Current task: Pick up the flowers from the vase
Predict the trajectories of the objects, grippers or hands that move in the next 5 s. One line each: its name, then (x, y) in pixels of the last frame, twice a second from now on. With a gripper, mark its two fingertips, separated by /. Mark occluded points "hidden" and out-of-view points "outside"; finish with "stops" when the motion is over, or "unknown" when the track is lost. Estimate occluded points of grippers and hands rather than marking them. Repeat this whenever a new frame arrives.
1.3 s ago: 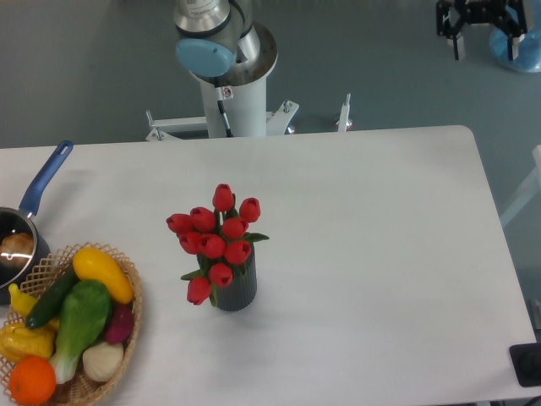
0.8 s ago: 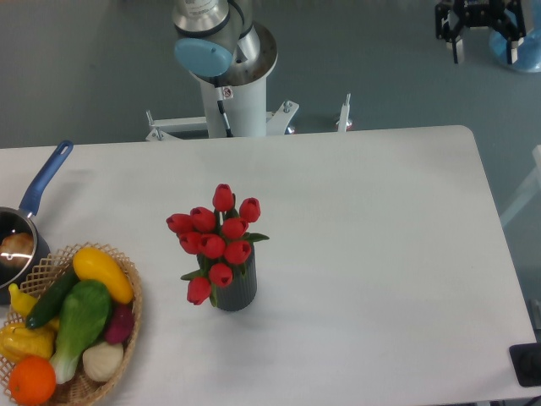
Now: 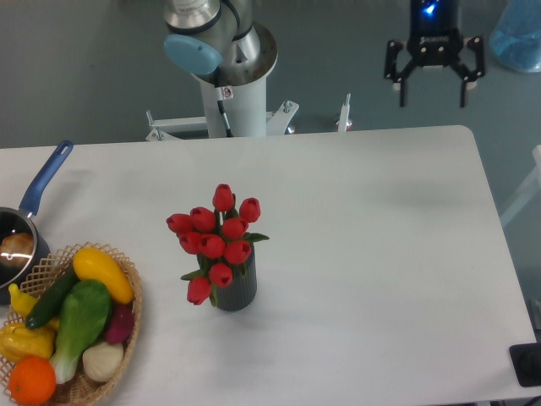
gripper: (462, 105)/(406, 105) (411, 142)/(355, 134) (376, 161)/(320, 146) (353, 179)/(300, 160) (337, 211)/(288, 187) (303, 236)/(259, 207) (278, 240)/(236, 208) (266, 241)/(226, 208) (254, 245)/(215, 211) (251, 254)/(213, 219) (245, 259)/(207, 223)

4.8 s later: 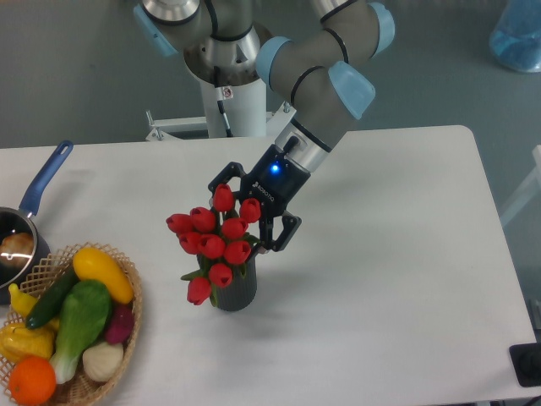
red tulip bouquet: (218, 243) (214, 243) (215, 245) (216, 246) (220, 242) (227, 222) (241, 195) (256, 169) (276, 146) (302, 129) (344, 120)
gripper: (247, 259)/(209, 223) (237, 258)/(209, 231) (232, 255)/(214, 238) (230, 252)/(218, 241) (234, 250)/(222, 238) (239, 234)/(226, 222) (241, 211)/(226, 199) (259, 188)/(243, 176) (286, 161)/(268, 149) (307, 149)/(289, 137) (348, 138)/(328, 127)

